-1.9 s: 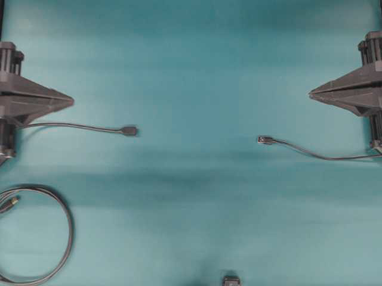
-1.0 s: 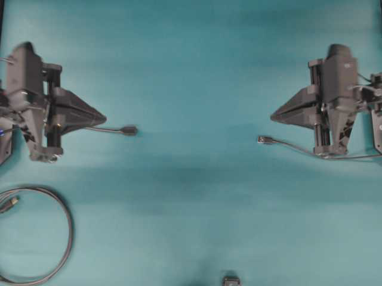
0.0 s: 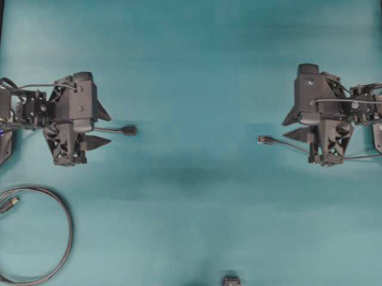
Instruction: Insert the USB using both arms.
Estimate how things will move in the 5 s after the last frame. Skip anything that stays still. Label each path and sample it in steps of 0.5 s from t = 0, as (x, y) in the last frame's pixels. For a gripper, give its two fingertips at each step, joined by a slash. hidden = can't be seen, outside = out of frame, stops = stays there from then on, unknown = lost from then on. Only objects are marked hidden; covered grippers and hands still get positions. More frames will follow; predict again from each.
robot's left gripper: (109, 125)/(108, 156) (120, 126)/(117, 157) (120, 125)/(118, 155) (121, 125)/(119, 155) (121, 124)/(119, 154) (121, 124)/(119, 154) (121, 124)/(119, 154) (126, 125)/(124, 154) (129, 128)/(127, 152) (130, 129)/(128, 152) (130, 136)/(130, 146)
robot's right gripper: (280, 149)/(280, 128) (270, 156)/(270, 128) (266, 158)/(267, 133) (265, 156)/(267, 138) (268, 161)/(270, 143) (265, 161)/(267, 144) (264, 157)/(265, 146) stops

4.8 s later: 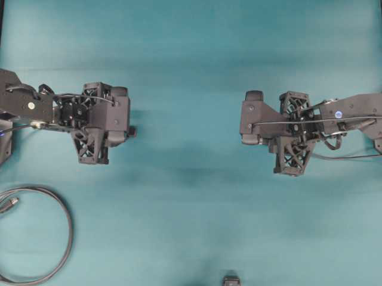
black female USB socket: (128, 131) (130, 131) (126, 134) (118, 128) (123, 130) (140, 139) (156, 146) (169, 147) (182, 149) (192, 152) (195, 158)
black USB plug with metal tip: (266, 141) (264, 139) (264, 133) (262, 111) (260, 103) (259, 113) (256, 121) (248, 124) (241, 127) (234, 132) (229, 142)
robot's left gripper: (129, 135)/(128, 147) (132, 136)/(131, 146) (123, 138)/(123, 148) (115, 134)/(116, 144) (110, 148)/(108, 153) (126, 164)/(123, 166) (151, 155)/(149, 154) (172, 148)/(170, 147) (181, 155)/(180, 153) (187, 162)/(186, 160) (190, 171)/(189, 170)
robot's right gripper: (263, 156)/(264, 145) (260, 155)/(261, 145) (267, 148)/(267, 138) (264, 118)/(264, 106) (270, 110)/(272, 98) (268, 136)/(268, 127) (260, 132)/(260, 125) (256, 131)/(256, 125) (253, 138)/(252, 132) (242, 147)/(241, 142) (239, 155)/(237, 151)

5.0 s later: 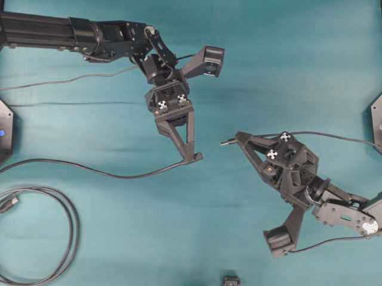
black female USB socket: (194, 159) (202, 156) (204, 155) (206, 155) (207, 158) (209, 159) (209, 161) (207, 163) (206, 162) (208, 156) (201, 154)
black USB plug with metal tip: (229, 142) (228, 146) (224, 149) (223, 151) (223, 152) (224, 152) (222, 154) (219, 157) (218, 157) (219, 152) (214, 149)
robot's left gripper: (189, 171)/(188, 170) (197, 169)/(197, 168) (198, 169)/(198, 167) (202, 169)/(202, 167) (204, 170)/(203, 168) (206, 171)/(206, 169) (208, 172)/(208, 171) (208, 173)/(207, 171) (207, 173)/(207, 172) (209, 168)/(209, 167) (207, 162)/(207, 161)
robot's right gripper: (239, 155)/(237, 150) (237, 159)/(235, 155) (234, 164)/(232, 159) (232, 164)/(230, 159) (231, 167)/(228, 162) (229, 167)/(226, 163) (224, 172)/(221, 169) (222, 178)/(218, 174) (221, 178)/(217, 174) (223, 172)/(219, 166) (230, 171)/(223, 154)

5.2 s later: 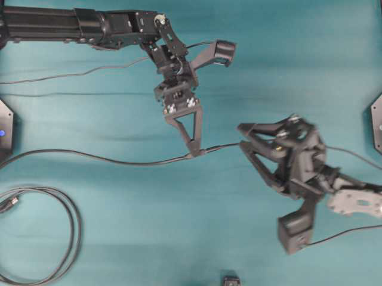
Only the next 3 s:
black female USB socket: (196, 154) (195, 122) (196, 118) (197, 128) (197, 131) stops
black USB plug with metal tip: (211, 149) (207, 119) (208, 118) (208, 129) (208, 132) stops
robot's left gripper: (195, 163)/(195, 164) (199, 122)/(200, 127) (203, 126)/(202, 134) (205, 131)/(204, 139) (206, 126)/(202, 155) (207, 107)/(202, 143) (121, 59)/(123, 108)
robot's right gripper: (240, 162)/(238, 141) (260, 142)/(276, 101) (281, 126)/(301, 90) (304, 105)/(326, 71) (305, 104)/(326, 71) (336, 87)/(352, 50) (338, 79)/(355, 36)

